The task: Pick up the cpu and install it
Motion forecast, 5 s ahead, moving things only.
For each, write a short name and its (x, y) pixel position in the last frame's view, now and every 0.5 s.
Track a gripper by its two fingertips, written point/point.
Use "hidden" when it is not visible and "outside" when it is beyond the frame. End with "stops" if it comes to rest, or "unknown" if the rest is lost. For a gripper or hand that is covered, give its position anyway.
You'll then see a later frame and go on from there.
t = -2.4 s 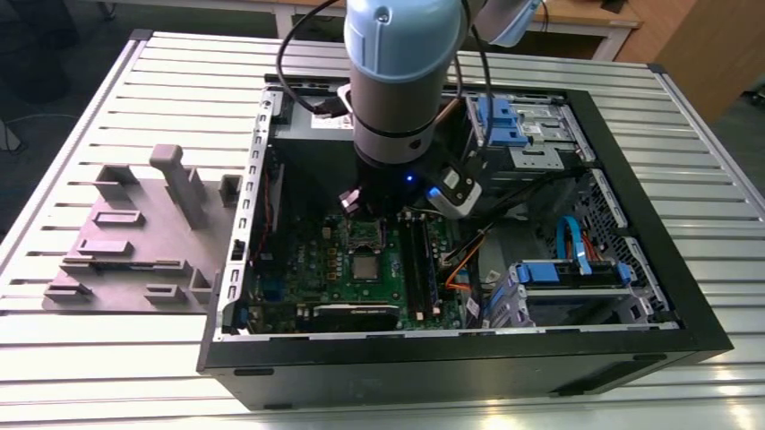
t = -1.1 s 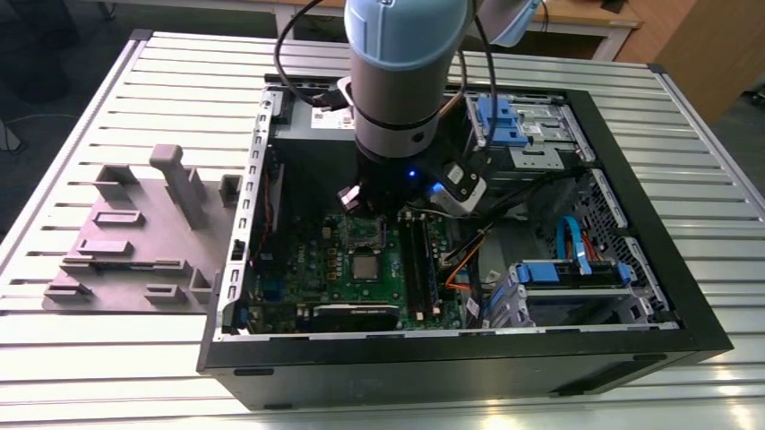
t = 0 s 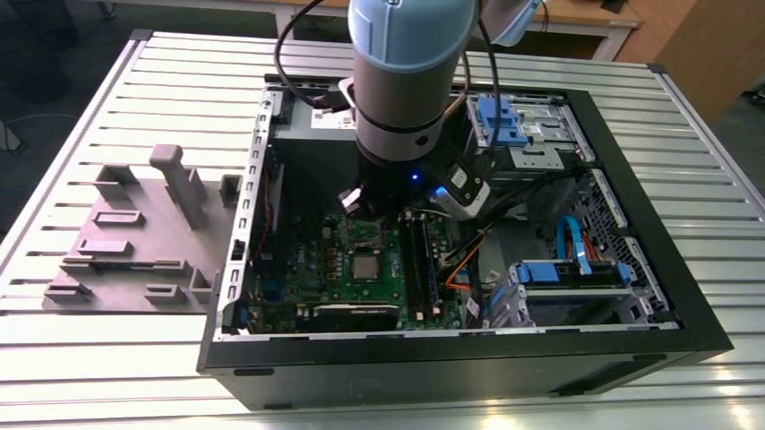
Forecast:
metal CPU socket load plate: (365, 231) (365, 231) (365, 232) (365, 233) (365, 235) (365, 237) (365, 239) (365, 241) (365, 245) (365, 252) (365, 258)
gripper: (393, 224)/(393, 224) (394, 226)/(394, 226) (394, 228)/(394, 228) (394, 230)/(394, 230) (394, 231)/(394, 231) (394, 234)/(394, 234) (395, 237)/(395, 238) (396, 240)/(395, 240) (397, 242)/(396, 242) stops

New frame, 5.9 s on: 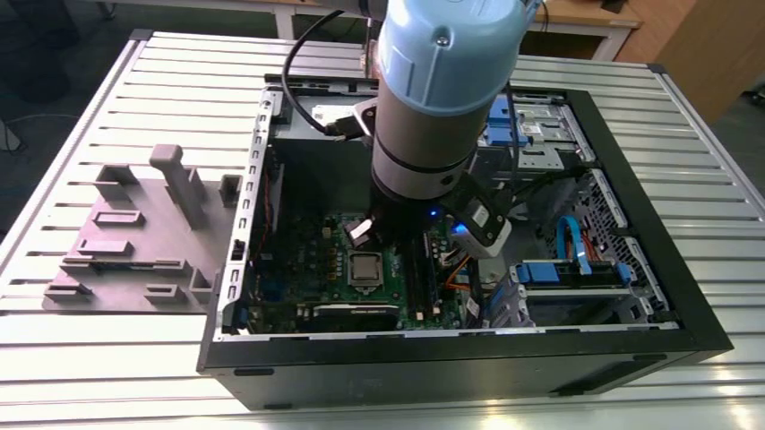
gripper: (401, 251)/(401, 251) (401, 251)/(401, 251) (401, 251)/(401, 251) (401, 248)/(401, 248) (400, 248)/(400, 248) (395, 251)/(395, 251) (390, 257)/(390, 257) (381, 260)/(381, 260) stops

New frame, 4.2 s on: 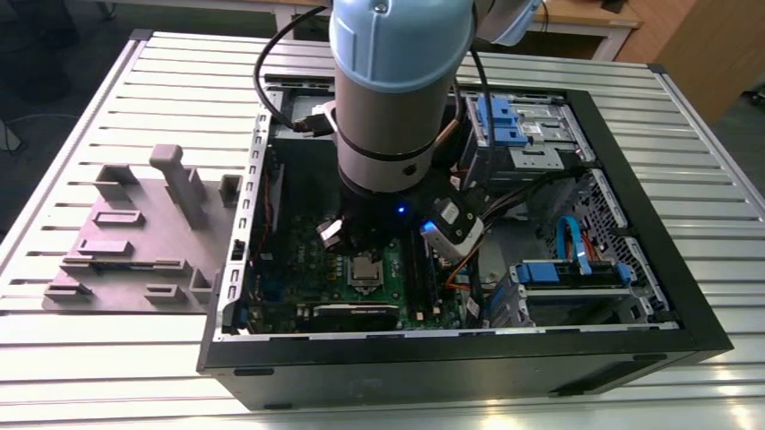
gripper: (379, 260)/(379, 260) (379, 260)/(379, 260) (379, 259)/(378, 259) (379, 254)/(379, 254) (380, 247)/(380, 247) (380, 245)/(380, 245) (380, 242)/(380, 242) (380, 234)/(380, 235) (380, 226)/(380, 226) stops

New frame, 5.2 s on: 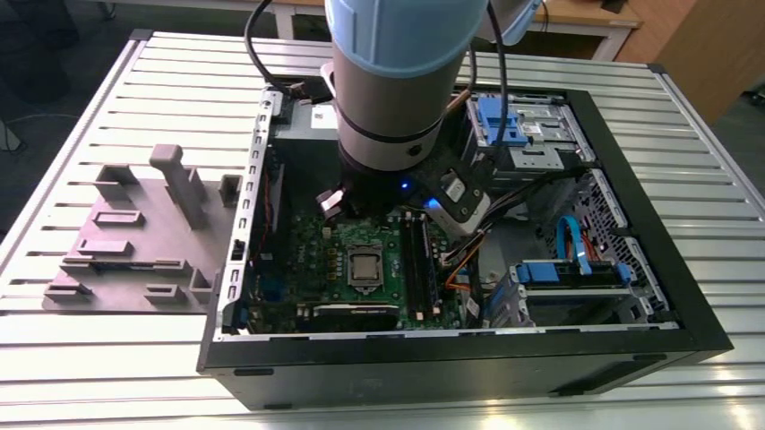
gripper: (380, 223)/(380, 223) (380, 223)/(380, 223) (382, 222)/(381, 222) (384, 221)/(384, 222) (387, 221)/(387, 222) (391, 222)/(391, 222) (391, 225)/(391, 225) (391, 229)/(391, 229) (393, 234)/(393, 234) (393, 240)/(393, 240) (393, 245)/(393, 245)

